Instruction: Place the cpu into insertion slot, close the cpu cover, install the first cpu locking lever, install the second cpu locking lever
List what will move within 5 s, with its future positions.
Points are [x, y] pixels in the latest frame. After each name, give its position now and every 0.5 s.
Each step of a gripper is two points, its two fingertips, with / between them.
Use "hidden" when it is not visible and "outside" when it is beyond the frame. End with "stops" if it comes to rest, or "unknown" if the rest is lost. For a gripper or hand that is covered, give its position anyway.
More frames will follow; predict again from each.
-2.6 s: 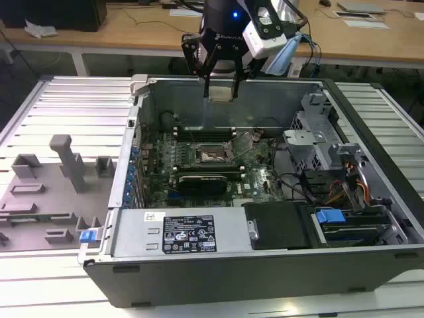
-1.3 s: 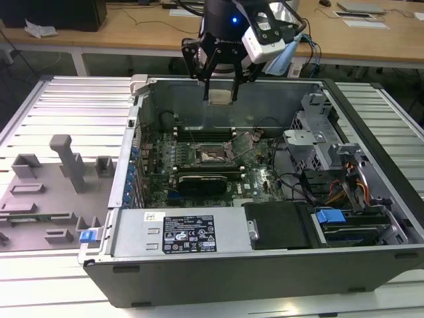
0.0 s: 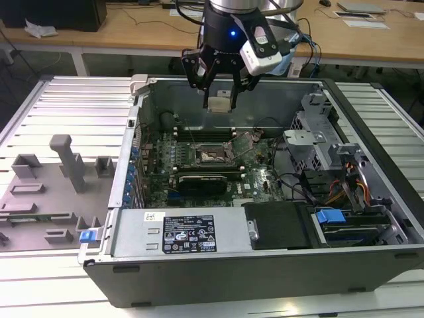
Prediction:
square silver CPU: [219, 105] [219, 108] [218, 110] [218, 112] [218, 114] [218, 116] [218, 118] [217, 122] [217, 125] stops
gripper: [230, 107]/[207, 106] [230, 109]/[207, 108] [230, 111]/[207, 111] [229, 113]/[207, 113] [229, 115]/[207, 114] [229, 117]/[207, 116] [229, 119]/[207, 118] [228, 123]/[207, 122] [228, 126]/[207, 125] [229, 128]/[208, 126] [230, 130]/[208, 126]

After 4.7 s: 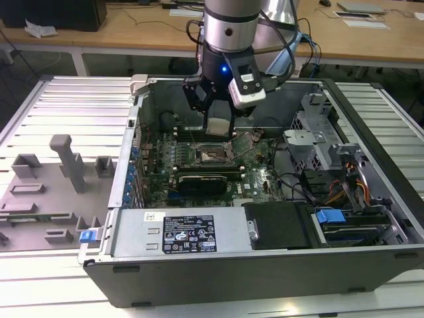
square silver CPU: [218, 127] [218, 129] [218, 130] [218, 131] [218, 132] [219, 133] [219, 134] [219, 136] [220, 138] [220, 140] [221, 142]
gripper: [229, 129]/[208, 126] [230, 131]/[209, 126] [230, 133]/[210, 127] [231, 135]/[211, 127] [231, 136]/[213, 128] [231, 139]/[214, 129] [230, 141]/[215, 129] [230, 143]/[217, 131] [229, 146]/[219, 132] [228, 148]/[221, 134] [227, 151]/[222, 136]

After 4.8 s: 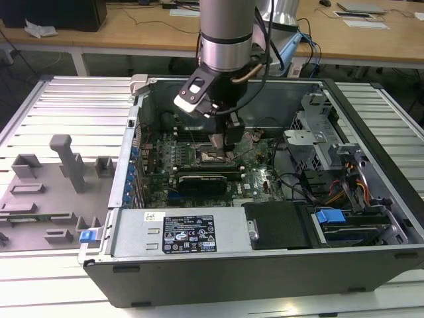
square silver CPU: [221, 141] [221, 142] [221, 144] [220, 144] [218, 144] [215, 146] [214, 147] [213, 148] stops
gripper: [227, 150]/[221, 135] [226, 153]/[223, 138] [225, 153]/[222, 138] [224, 153]/[221, 139] [223, 153]/[220, 139] [220, 154]/[217, 140] [218, 154]/[215, 140] [216, 155]/[214, 141] [215, 158]/[213, 144] stops

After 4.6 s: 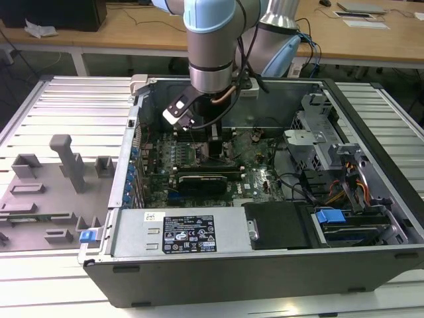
gripper: [214, 159]/[213, 145] [214, 160]/[212, 147] [214, 160]/[212, 147] [214, 160]/[212, 147] [214, 161]/[212, 146] [214, 161]/[212, 145] [214, 158]/[212, 143] [215, 154]/[213, 138] [215, 153]/[213, 138] [214, 151]/[213, 141] [214, 147]/[214, 146]

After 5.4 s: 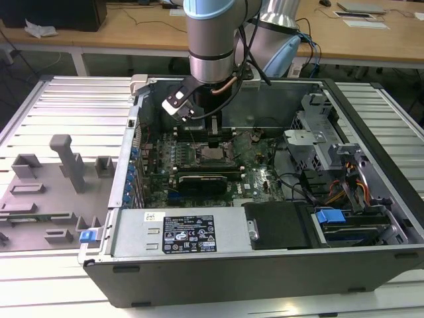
gripper: [214, 146]/[214, 146] [214, 145]/[214, 145] [214, 139]/[214, 139] [215, 138]/[215, 138] [216, 138]/[216, 138] [217, 138]/[217, 138] [217, 138]/[217, 138] [217, 138]/[217, 138] [217, 135]/[217, 135] [220, 135]/[220, 135] [225, 135]/[225, 135]

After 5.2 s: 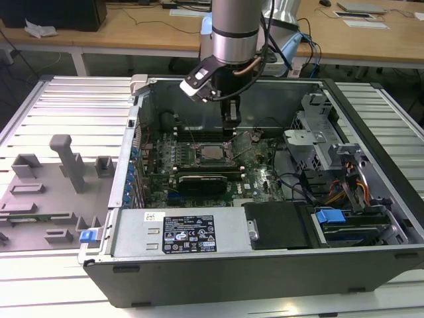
metal CPU socket cover: [239, 145] [239, 145] [239, 145] [239, 145] [239, 145] [238, 145] [237, 144] [236, 143] [233, 142] [230, 141] [228, 141]
gripper: [228, 135]/[228, 135] [235, 136]/[235, 135] [245, 136]/[245, 135] [257, 136]/[257, 136] [258, 140]/[258, 140] [257, 142]/[257, 142] [250, 141]/[250, 141] [250, 141]/[250, 141] [245, 140]/[245, 140] [241, 139]/[241, 139] [235, 137]/[235, 137]

